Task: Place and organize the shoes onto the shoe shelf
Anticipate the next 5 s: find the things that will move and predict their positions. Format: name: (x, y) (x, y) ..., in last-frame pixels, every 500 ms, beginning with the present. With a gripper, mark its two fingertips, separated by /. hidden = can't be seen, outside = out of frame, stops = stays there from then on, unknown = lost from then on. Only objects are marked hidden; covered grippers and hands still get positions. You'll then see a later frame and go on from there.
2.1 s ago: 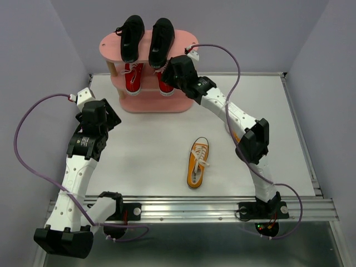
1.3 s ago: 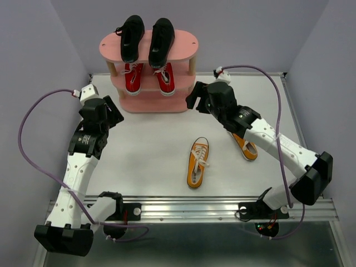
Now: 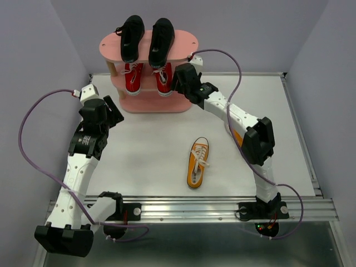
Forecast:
orange sneaker with white laces: (198, 162) (198, 162) (198, 162) (198, 162) (198, 162) (198, 162) (197, 161) (183, 149) (174, 148) (174, 157) (174, 158)
robot's left gripper: (103, 118)/(117, 111) (103, 118)/(117, 111) (141, 133)/(155, 133) (187, 163)/(204, 170) (195, 170)/(209, 179) (187, 172)/(202, 180) (193, 172)/(193, 172) (175, 145)/(175, 145) (173, 151)/(173, 151) (168, 162)/(186, 164) (166, 172)/(182, 172)
robot's right gripper: (173, 83)/(186, 86) (175, 84)/(188, 87) (209, 101)/(225, 106) (235, 111)/(253, 121) (234, 112)/(252, 121) (232, 113)/(249, 122) (230, 113)/(248, 122) (228, 112)/(246, 120) (226, 112)/(244, 119) (224, 113)/(242, 119) (223, 111)/(241, 118)

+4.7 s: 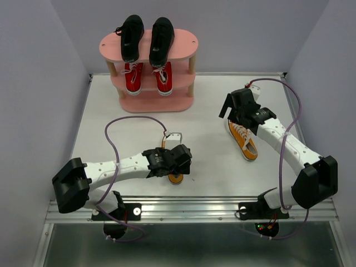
orange sneaker with white laces: (174, 159) (174, 158) (166, 153) (158, 152) (156, 154) (156, 154) (153, 142) (150, 129) (147, 122) (143, 114) (139, 108)
robot's left gripper: (167, 167)/(186, 168) (170, 173)/(179, 172) (165, 169)/(165, 169) (154, 163)/(154, 163) (150, 167)/(167, 164) (159, 168)/(159, 168) (155, 158)/(155, 158) (148, 142)/(148, 142) (144, 131)/(144, 131) (142, 126)/(142, 126) (136, 121)/(136, 121)

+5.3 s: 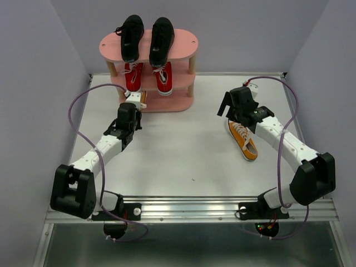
orange sneaker with white laces: (138, 106) (142, 100) (145, 97) (148, 94) stops
orange sneaker with white laces: (243, 139) (243, 139) (243, 139) (243, 139) (243, 139) (243, 139) (243, 139) (243, 139) (242, 139) (240, 139) (200, 136)
robot's left gripper: (135, 119)/(135, 119) (140, 112)/(140, 112) (144, 110)/(144, 110) (146, 106)/(146, 106) (149, 104)/(150, 104) (148, 100)/(154, 100) (146, 101)/(155, 102) (144, 105)/(156, 106) (147, 113)/(160, 114) (138, 116)/(152, 116) (114, 116)/(133, 110)
robot's right gripper: (222, 111)/(240, 117) (223, 112)/(241, 118) (224, 111)/(242, 118) (226, 111)/(244, 119) (227, 112)/(245, 119) (228, 115)/(247, 122) (232, 124)/(251, 130) (240, 130)/(258, 136) (237, 142)/(251, 145) (235, 143)/(235, 143) (196, 142)/(197, 142)

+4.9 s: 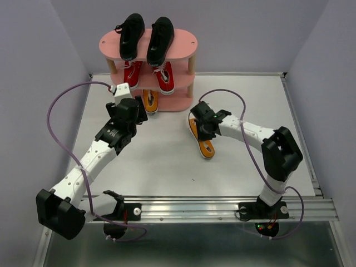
orange sneaker with white laces: (201, 135) (195, 139) (195, 139) (195, 139) (195, 132) (195, 126) (194, 137) stops
robot's left gripper: (121, 114)/(139, 110) (106, 114)/(124, 105) (109, 113)/(127, 105) (111, 113)/(129, 105) (111, 113)/(129, 106) (111, 113)/(129, 106) (112, 114)/(130, 107) stops
robot's right gripper: (202, 139)/(202, 139) (190, 143)/(205, 139) (198, 152)/(213, 149) (202, 151)/(202, 151) (197, 140)/(197, 140) (191, 133)/(191, 133) (186, 142)/(198, 141) (194, 143)/(204, 143) (196, 149)/(205, 149) (195, 141)/(204, 141) (196, 144)/(205, 145)

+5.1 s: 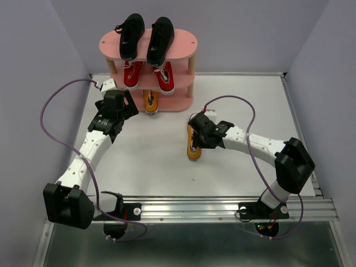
orange sneaker with white laces: (194, 137) (194, 137) (193, 135) (184, 129) (176, 113) (178, 102) (176, 99) stops
robot's right gripper: (196, 144)/(205, 145) (195, 146)/(205, 146) (200, 150)/(200, 150) (195, 139)/(195, 139) (186, 123)/(186, 123) (184, 113)/(184, 113) (177, 107)/(183, 107) (179, 108)/(186, 108) (177, 114)/(184, 114) (175, 112)/(183, 113) (174, 110)/(178, 110)

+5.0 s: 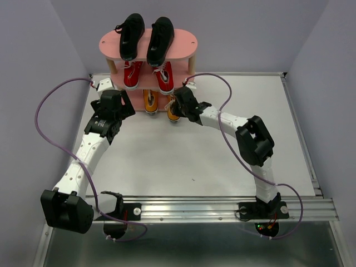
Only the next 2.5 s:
robot's left gripper: (110, 114)/(128, 107) (109, 114)/(127, 107) (108, 114)/(126, 107) (108, 114)/(126, 108) (105, 113)/(124, 106) (99, 98)/(119, 91)
robot's right gripper: (174, 110)/(178, 110) (176, 109)/(176, 109) (174, 103)/(174, 103) (168, 101)/(175, 101) (176, 103)/(192, 105) (208, 123)/(227, 126)

